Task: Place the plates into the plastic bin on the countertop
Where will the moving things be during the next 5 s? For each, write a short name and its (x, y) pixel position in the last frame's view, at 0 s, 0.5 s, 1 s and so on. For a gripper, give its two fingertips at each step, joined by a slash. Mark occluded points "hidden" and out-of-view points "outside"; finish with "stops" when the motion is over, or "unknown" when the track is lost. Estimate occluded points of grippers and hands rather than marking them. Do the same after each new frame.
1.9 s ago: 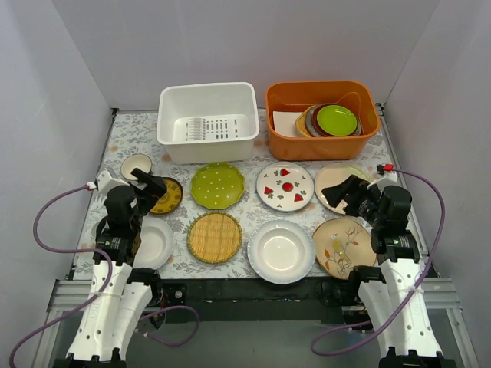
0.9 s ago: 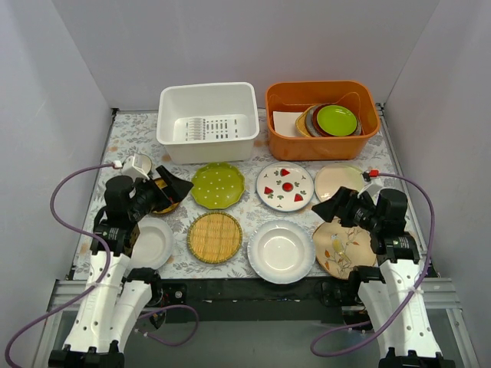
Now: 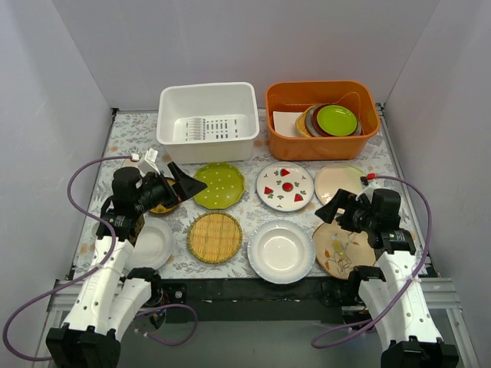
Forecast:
white watermelon-pattern plate: (285, 186) (285, 186) (285, 186) (285, 186) (285, 186) (285, 186) (285, 186) (282, 187) (279, 188) (277, 187) (273, 184)
robot's left gripper: (190, 192)/(207, 184) (216, 201)/(236, 194) (216, 197)/(237, 189) (217, 198)/(237, 190) (216, 197)/(235, 189) (217, 198)/(236, 190) (218, 199)/(237, 191) (219, 200)/(238, 191) (219, 201)/(238, 193) stops
robot's right gripper: (317, 211)/(336, 217) (315, 207)/(330, 213) (311, 211)/(320, 220) (306, 211)/(314, 218) (301, 207)/(308, 214) (301, 204)/(306, 210) (300, 205)/(302, 208) (299, 205)/(299, 205) (298, 204)/(298, 204) (297, 203)/(297, 203) (295, 199)/(295, 199)

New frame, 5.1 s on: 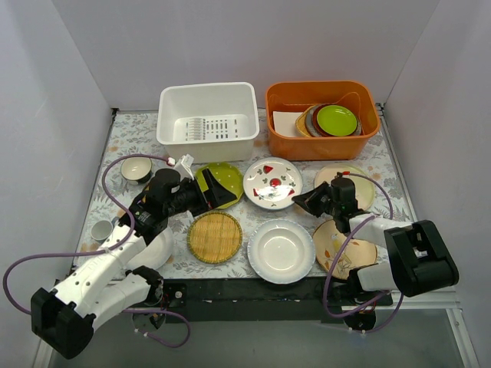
white watermelon-pattern plate: (272, 183) (270, 181) (265, 177) (260, 173) (250, 148) (232, 133) (217, 114) (213, 114) (208, 107) (198, 114) (204, 117)
robot's left gripper: (218, 204)/(236, 196) (215, 206)/(234, 198) (210, 193)/(231, 186) (195, 186)/(220, 178) (184, 196)/(212, 189) (173, 200)/(200, 190) (174, 206)/(202, 198) (174, 206)/(201, 198) (174, 206)/(201, 199) (173, 208)/(200, 201) (173, 210)/(200, 203)
robot's right gripper: (294, 198)/(294, 198) (293, 195)/(293, 195) (295, 200)/(295, 200) (290, 179)/(290, 179) (282, 151)/(282, 151) (259, 132)/(259, 132) (245, 114)/(245, 114) (239, 117)/(239, 117) (234, 114)/(234, 114) (224, 119)/(224, 119) (227, 123)/(227, 123)

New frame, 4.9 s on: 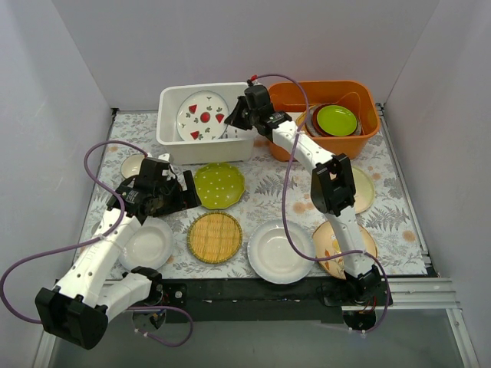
white watermelon-pattern plate: (203, 117) (209, 123) (208, 127) (202, 130) stops
robot's left gripper: (173, 209)/(200, 202) (173, 211)/(200, 204) (172, 210)/(200, 204) (172, 210)/(200, 204) (173, 210)/(200, 204) (176, 210)/(202, 203) (188, 212)/(212, 203) (199, 212)/(220, 203) (226, 211)/(248, 203) (272, 205)/(296, 204) (300, 205)/(322, 210)
robot's right gripper: (227, 122)/(227, 122) (226, 123)/(228, 123) (226, 126)/(230, 128) (226, 131)/(232, 134) (224, 113)/(231, 117) (223, 95)/(230, 98) (257, 117)/(265, 117) (283, 152)/(292, 152) (303, 184)/(312, 185) (324, 191)/(332, 195) (342, 197)/(350, 204)

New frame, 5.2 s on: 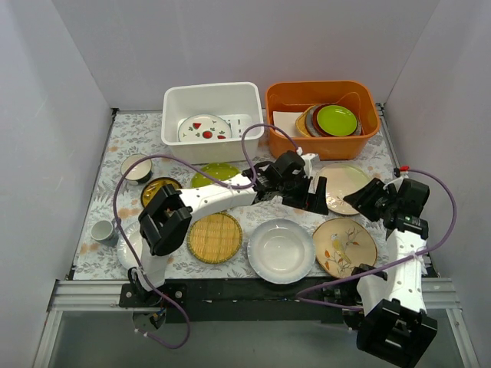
beige bird-pattern plate: (344, 248) (344, 248) (344, 248) (346, 248) (348, 248) (348, 247) (339, 241) (324, 230) (303, 211) (278, 189) (275, 185)
robot's left gripper: (305, 207)/(328, 212) (311, 217)/(329, 223) (315, 225)/(330, 230) (323, 232)/(328, 234) (327, 232)/(329, 233) (327, 232)/(329, 232) (324, 229)/(326, 230) (304, 215)/(306, 216) (286, 193)/(289, 194) (254, 180)/(256, 180) (249, 174)/(251, 174)
robot's right gripper: (345, 197)/(353, 204) (346, 203)/(353, 211) (348, 202)/(355, 209) (348, 202)/(355, 210) (348, 202)/(355, 209) (348, 202)/(355, 210) (346, 198)/(354, 207) (343, 191)/(351, 199) (342, 185)/(349, 192) (325, 183)/(333, 186) (297, 192)/(302, 195)

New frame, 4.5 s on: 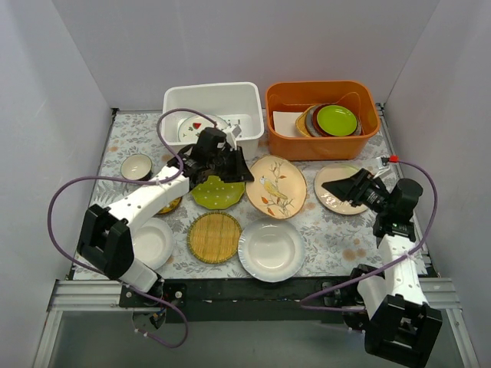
beige bird-pattern plate: (276, 187) (275, 184) (273, 185) (272, 189) (272, 191) (269, 184) (258, 161) (237, 141) (218, 120) (214, 113) (213, 113)
robot's left gripper: (252, 178)/(254, 178) (249, 174)/(251, 174) (248, 177)/(250, 177) (245, 176)/(252, 176) (232, 177)/(253, 176) (205, 176)/(228, 172) (185, 190)/(208, 182) (178, 199)/(200, 190) (179, 201)/(201, 193) stops
robot's right gripper: (323, 183)/(331, 186) (296, 192)/(301, 195) (288, 193)/(290, 195) (288, 193)/(288, 193) (288, 200)/(288, 200) (287, 190)/(287, 191) (275, 160)/(275, 160) (255, 143)/(255, 143) (235, 120)/(235, 120) (232, 121)/(233, 121) (230, 118)/(230, 118)

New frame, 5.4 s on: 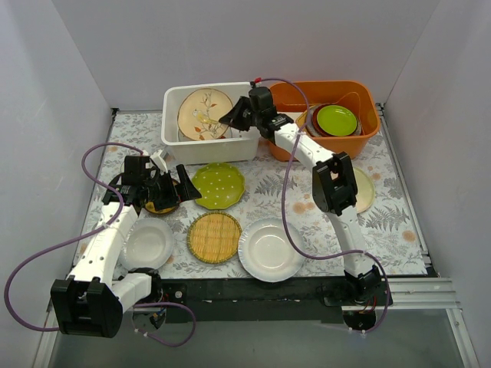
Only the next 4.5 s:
beige bird-pattern plate: (206, 115) (210, 120) (211, 125) (212, 127) stops
robot's right gripper: (223, 121)/(223, 121) (226, 126)/(226, 126) (226, 132)/(227, 133) (221, 130)/(229, 134) (220, 130)/(232, 137) (222, 132)/(236, 141) (227, 120)/(244, 129) (231, 119)/(248, 128) (238, 102)/(256, 109) (259, 132)/(277, 136)

